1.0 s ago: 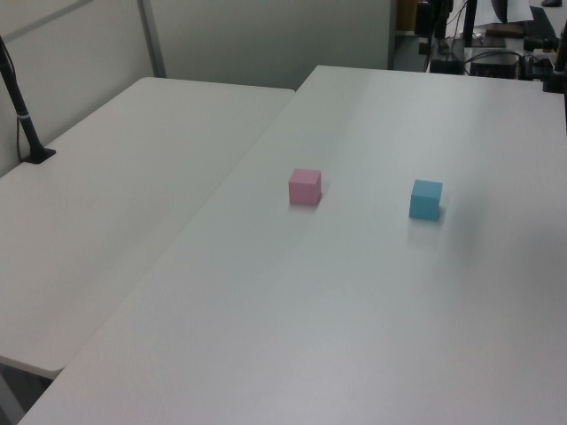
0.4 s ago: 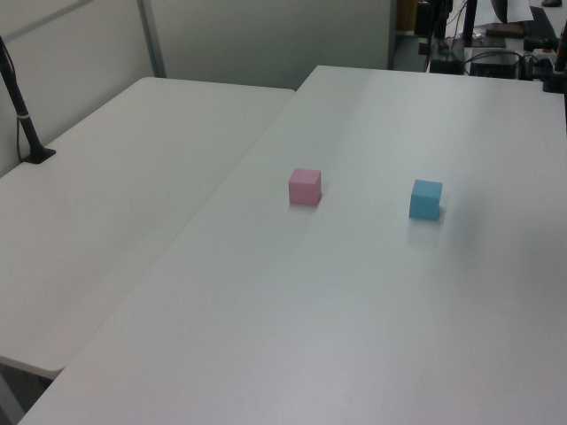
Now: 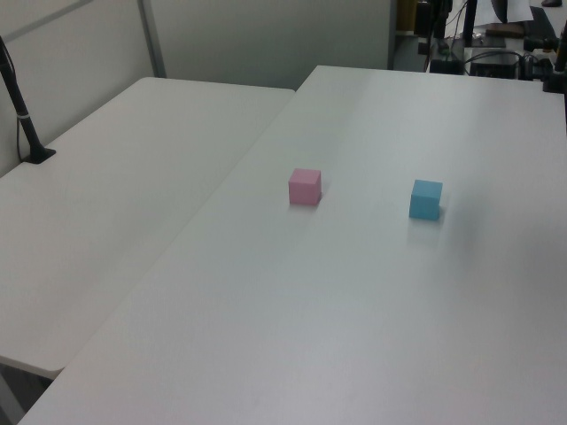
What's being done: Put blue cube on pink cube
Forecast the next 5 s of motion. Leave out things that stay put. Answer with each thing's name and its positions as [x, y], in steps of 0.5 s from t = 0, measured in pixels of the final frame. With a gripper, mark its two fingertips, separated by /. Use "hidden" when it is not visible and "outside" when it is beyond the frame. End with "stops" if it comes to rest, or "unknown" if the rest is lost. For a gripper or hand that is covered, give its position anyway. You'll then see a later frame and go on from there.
blue cube: [426, 200] [426, 200] [426, 200] [426, 200] [426, 200] [426, 200] [426, 200] [422, 199] [421, 197] [419, 196] [413, 158]
gripper: [439, 39]/[424, 55] [439, 39]/[424, 55] [438, 42]/[424, 58] [434, 72]/[425, 90] [436, 101]/[429, 121] [434, 146]/[429, 168] [434, 168]/[431, 192] [426, 184]/[423, 208] [426, 189]/[423, 213] [424, 195]/[422, 211] [416, 162]/[414, 178]

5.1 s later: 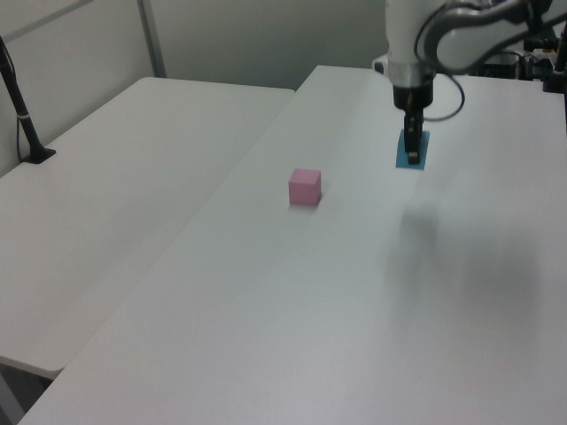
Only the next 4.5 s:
blue cube: [412, 150] [404, 119] [355, 120] [318, 148] [303, 169] [302, 171] [303, 169] [307, 164] stops
gripper: [416, 148]/[414, 163] [409, 119]/[407, 133] [355, 121]/[349, 134] [325, 144]/[317, 157] [308, 166]/[300, 181] [308, 166]/[300, 182] [309, 166]/[300, 180] [317, 160]/[307, 176] [320, 155]/[306, 177] [325, 110]/[309, 130]

